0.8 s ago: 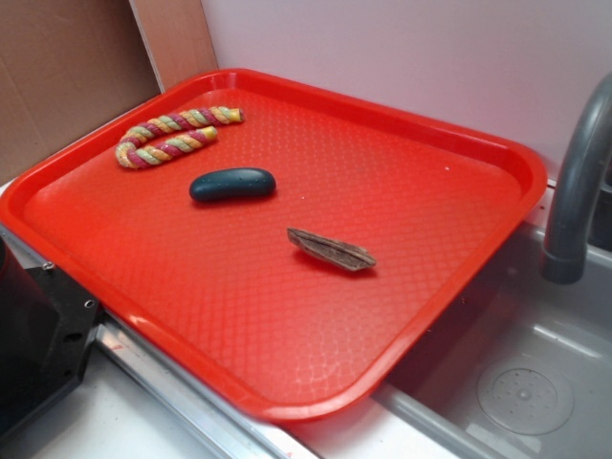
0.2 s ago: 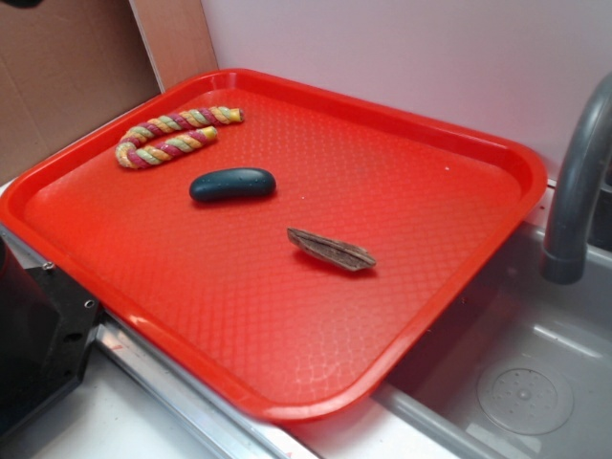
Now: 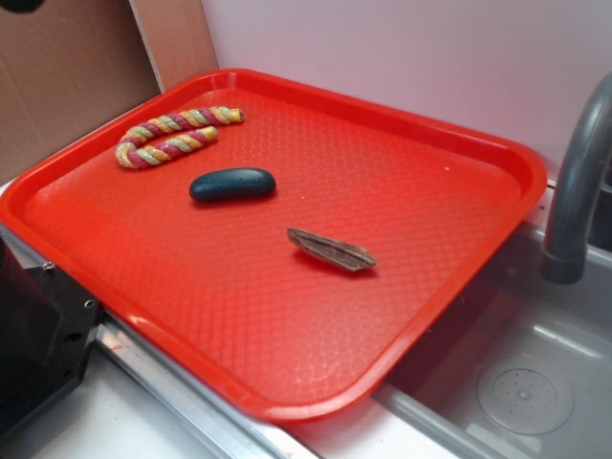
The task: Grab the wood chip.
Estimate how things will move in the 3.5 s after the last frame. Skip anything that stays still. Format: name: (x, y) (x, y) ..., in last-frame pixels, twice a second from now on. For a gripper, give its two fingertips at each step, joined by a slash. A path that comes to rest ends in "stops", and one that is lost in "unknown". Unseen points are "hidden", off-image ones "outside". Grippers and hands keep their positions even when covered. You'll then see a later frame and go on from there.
brown wood chip: (332, 251) (332, 251) (332, 251) (332, 251) (332, 251) (331, 235) (284, 169) (237, 106)
robot's right gripper: outside/(45, 1) (95, 0)/(103, 34) (233, 97)/(240, 154) (302, 188)/(315, 248) (321, 225)/(332, 280) (333, 228)/(339, 260) (329, 211)/(336, 237) (212, 88)/(231, 102)

